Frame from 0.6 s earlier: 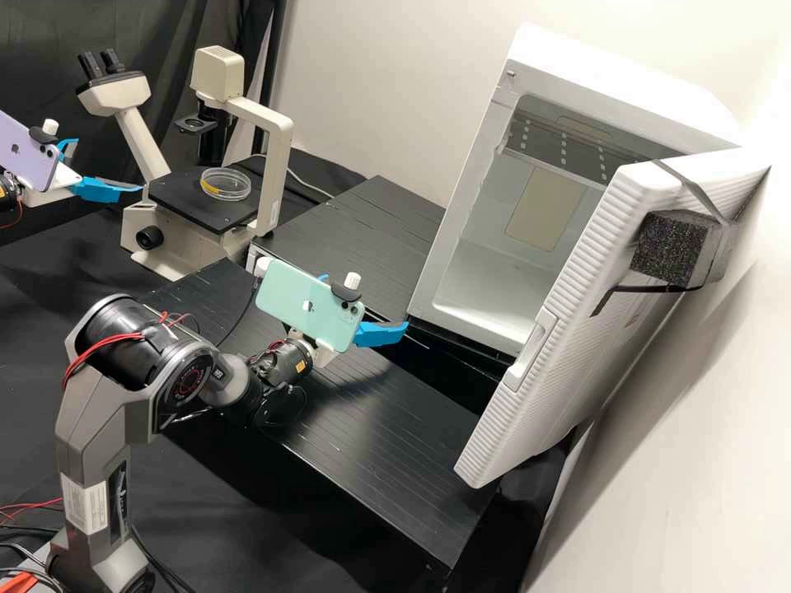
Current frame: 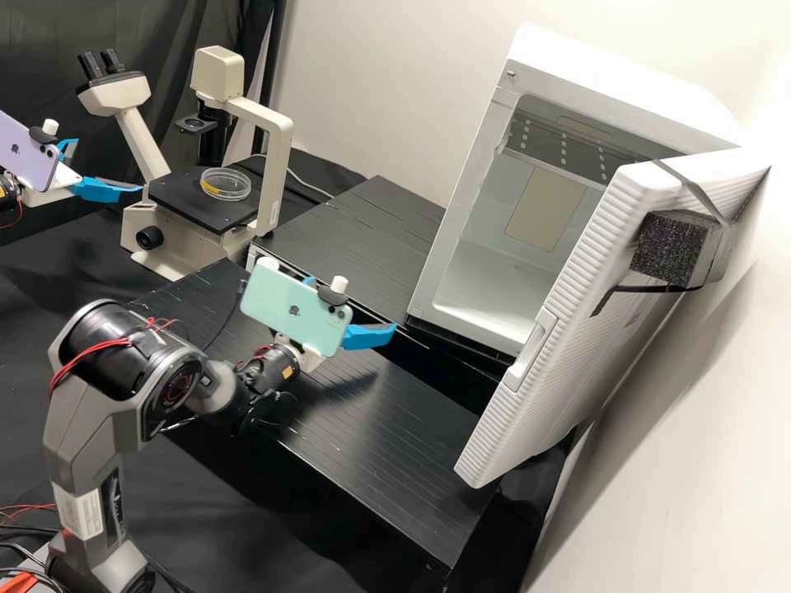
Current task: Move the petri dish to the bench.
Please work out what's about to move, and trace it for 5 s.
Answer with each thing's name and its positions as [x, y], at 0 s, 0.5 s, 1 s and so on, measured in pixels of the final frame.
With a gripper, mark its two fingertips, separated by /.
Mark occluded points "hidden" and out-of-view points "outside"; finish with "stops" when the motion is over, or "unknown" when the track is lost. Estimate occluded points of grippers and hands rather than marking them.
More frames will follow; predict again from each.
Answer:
robot's right gripper: [395, 331]/[302, 277] [320, 255]/[210, 222] [270, 198]/[155, 177] [260, 181]/[153, 165] [262, 179]/[161, 162] [268, 195]/[173, 173] [264, 191]/[171, 164] [267, 198]/[177, 170] [254, 195]/[196, 178] stops

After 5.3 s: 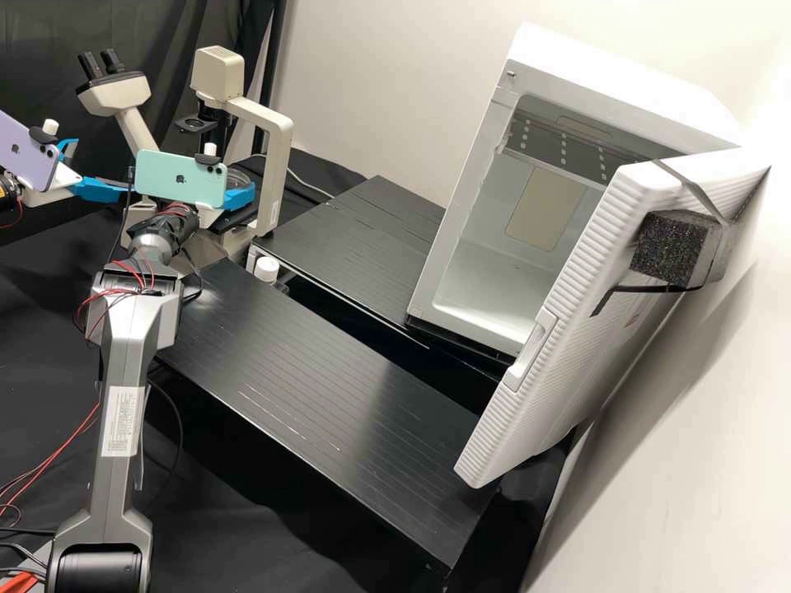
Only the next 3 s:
clear petri dish: [225, 184] [222, 184] [229, 177] [260, 204] [294, 263] [335, 336] [335, 343]
robot's right gripper: [252, 199]/[195, 183] [250, 194]/[190, 180] [257, 178]/[193, 165] [285, 203]/[218, 189] [323, 266]/[257, 248] [361, 341]/[303, 316] [371, 361]/[282, 319]

